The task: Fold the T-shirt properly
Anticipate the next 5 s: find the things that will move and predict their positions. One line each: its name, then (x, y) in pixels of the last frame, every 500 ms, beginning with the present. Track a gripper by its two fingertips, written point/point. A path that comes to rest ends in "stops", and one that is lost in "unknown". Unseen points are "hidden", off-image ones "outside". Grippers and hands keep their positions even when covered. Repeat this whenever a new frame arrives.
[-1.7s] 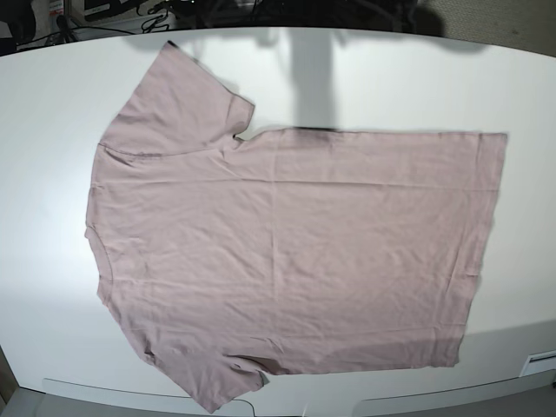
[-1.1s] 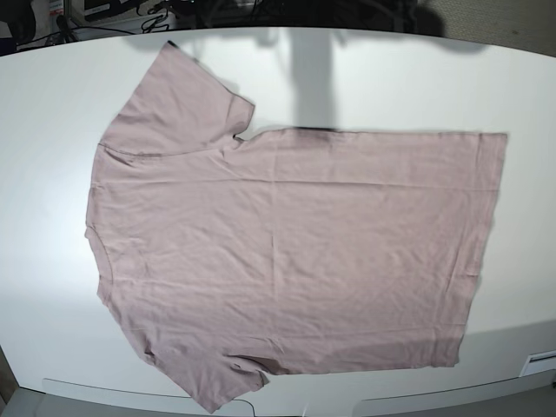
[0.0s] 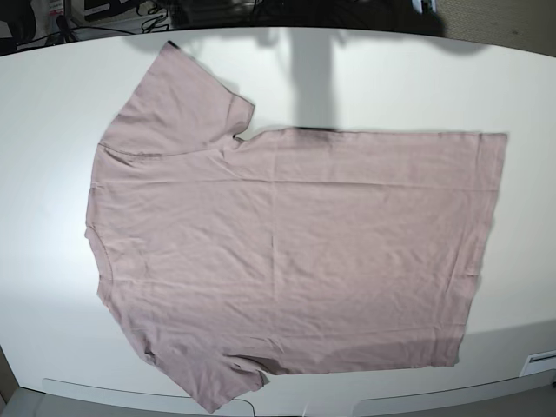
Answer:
robot's left gripper: (397, 5)/(379, 7) outside (471, 24)/(445, 15) (489, 113)/(470, 90) (473, 120)/(465, 96) (487, 142)/(477, 119) (481, 135)/(477, 126) (478, 118)/(477, 117) (470, 114)/(470, 113) stops
robot's right gripper: (202, 2)/(185, 7) outside outside (112, 51)/(92, 68) (113, 53)/(93, 71) (106, 61)/(85, 78) (114, 70)/(91, 88) (121, 59)/(100, 89) (132, 74)/(119, 102) (152, 75)/(144, 102) (159, 78)/(154, 100)

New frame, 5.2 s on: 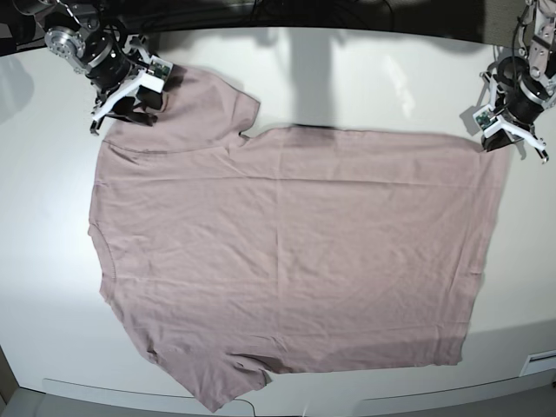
dusty pink T-shirt: (281, 239) (281, 238) (284, 199) (288, 186) (290, 205) (293, 214) (295, 222) (296, 228) stops
robot's left gripper: (470, 114)/(470, 113) (466, 113)/(466, 112) (474, 66)/(474, 65) (500, 54)/(500, 54) (513, 123)/(512, 123) (507, 140)/(506, 139) (506, 158)/(505, 158) (510, 177)/(510, 177) (544, 188)/(522, 172) (531, 190)/(518, 185) (501, 172)/(501, 172)
robot's right gripper: (164, 82)/(158, 99) (160, 87)/(160, 87) (136, 63)/(136, 64) (133, 57)/(132, 57) (132, 137)/(131, 138) (159, 181)/(158, 181) (161, 221)/(160, 222) (162, 224)/(161, 224) (166, 214)/(152, 228) (170, 214)/(162, 220) (163, 208)/(162, 208)

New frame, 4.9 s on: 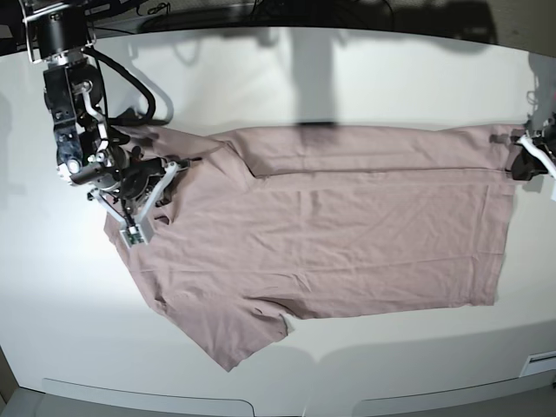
dusty pink T-shirt: (296, 228) (296, 228) (295, 215) (290, 182) (286, 162) (284, 156) stops
robot's left gripper: (509, 175)/(509, 175) (478, 159)/(478, 159) (480, 124)/(480, 124) (471, 93)/(471, 93) (466, 57)/(466, 57) (467, 79)/(467, 79) (505, 139)/(505, 139) (520, 221)/(504, 219) (505, 252)/(491, 254) (474, 238)/(459, 237) (467, 235)/(466, 235)
robot's right gripper: (167, 207)/(167, 207) (167, 181)/(167, 181) (175, 141)/(174, 141) (169, 97)/(169, 97) (153, 82)/(152, 82) (134, 105)/(133, 105) (121, 174)/(120, 174) (138, 221)/(123, 225) (141, 221)/(126, 226) (140, 221)/(124, 226) (137, 250)/(121, 255)

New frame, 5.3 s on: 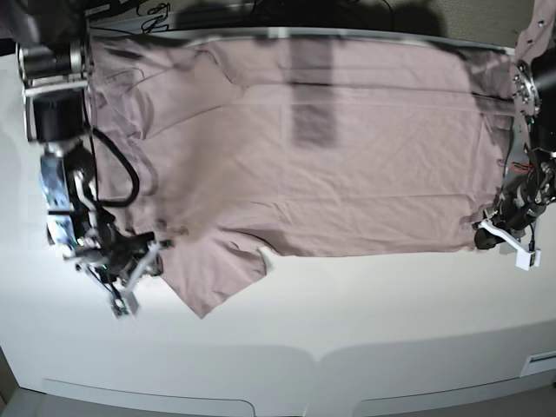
dusty pink T-shirt: (284, 155) (284, 155) (286, 157) (288, 161) (291, 161) (294, 162) (291, 151) (282, 143) stops
robot's left gripper: (466, 235)/(466, 235) (466, 234)/(466, 234) (466, 233)/(466, 233) (467, 236)/(467, 236) (478, 238)/(478, 238) (497, 238)/(497, 238) (506, 219)/(506, 219) (511, 179)/(510, 179) (491, 138)/(491, 137) (476, 138)/(464, 135) (476, 139)/(463, 136)
robot's right gripper: (163, 275)/(148, 280) (160, 281)/(143, 287) (171, 257)/(155, 263) (176, 271)/(175, 271) (159, 294)/(158, 294) (155, 271)/(155, 272) (115, 249)/(114, 249) (109, 223)/(109, 223) (116, 223)/(116, 223) (153, 286)/(133, 290) (175, 270)/(157, 276)

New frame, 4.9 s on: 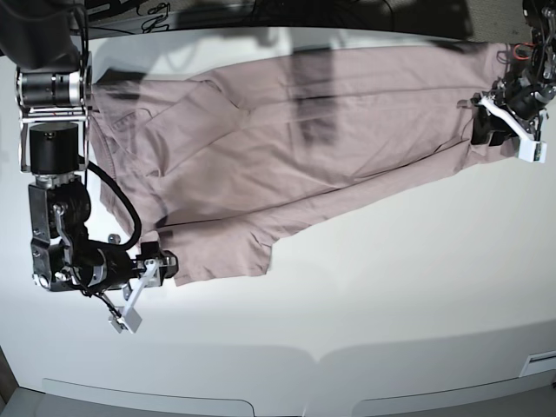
dusty pink T-shirt: (281, 143) (281, 143) (281, 142) (282, 136) (284, 127) (286, 118) (294, 113) (308, 113) stops
robot's left gripper: (476, 139)/(463, 136) (476, 140)/(464, 136) (477, 140)/(464, 136) (477, 139)/(464, 136) (477, 136)/(464, 133) (477, 136)/(464, 132) (495, 123)/(480, 117) (532, 143)/(513, 134) (547, 118)/(527, 111) (543, 101)/(527, 100) (517, 100)/(504, 102)
robot's right gripper: (176, 274)/(157, 280) (173, 250)/(155, 254) (183, 249)/(183, 249) (143, 248)/(143, 248) (130, 191)/(129, 191) (105, 147)/(104, 147) (108, 141)/(96, 146) (112, 148)/(94, 156) (135, 160)/(119, 167) (150, 164)/(134, 170) (153, 168)/(138, 174)

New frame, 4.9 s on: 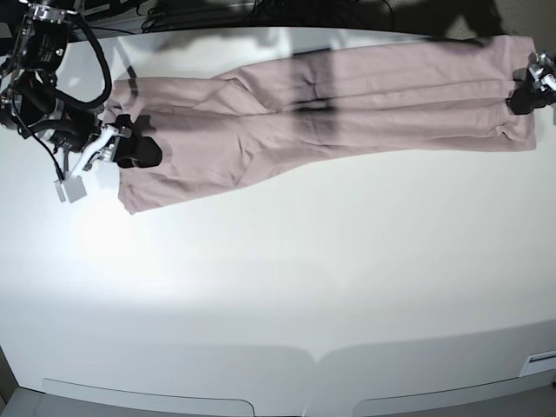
dusty pink T-shirt: (308, 113) (309, 113) (333, 120) (330, 123) (321, 125) (314, 127) stops
robot's left gripper: (518, 100)/(505, 102) (505, 99)/(504, 99) (527, 120)/(525, 120) (552, 138)/(550, 138) (445, 142)/(443, 141) (363, 125)/(361, 123) (371, 153)/(347, 137) (405, 141)/(379, 122) (416, 149)/(389, 132) stops
robot's right gripper: (153, 168)/(138, 174) (162, 175)/(148, 181) (277, 168)/(260, 178) (288, 183)/(269, 193) (281, 197)/(262, 208) (281, 204)/(262, 215) (281, 204)/(262, 215) (247, 183)/(231, 194) (150, 147)/(134, 155) (165, 150)/(152, 151) (219, 147)/(207, 149)

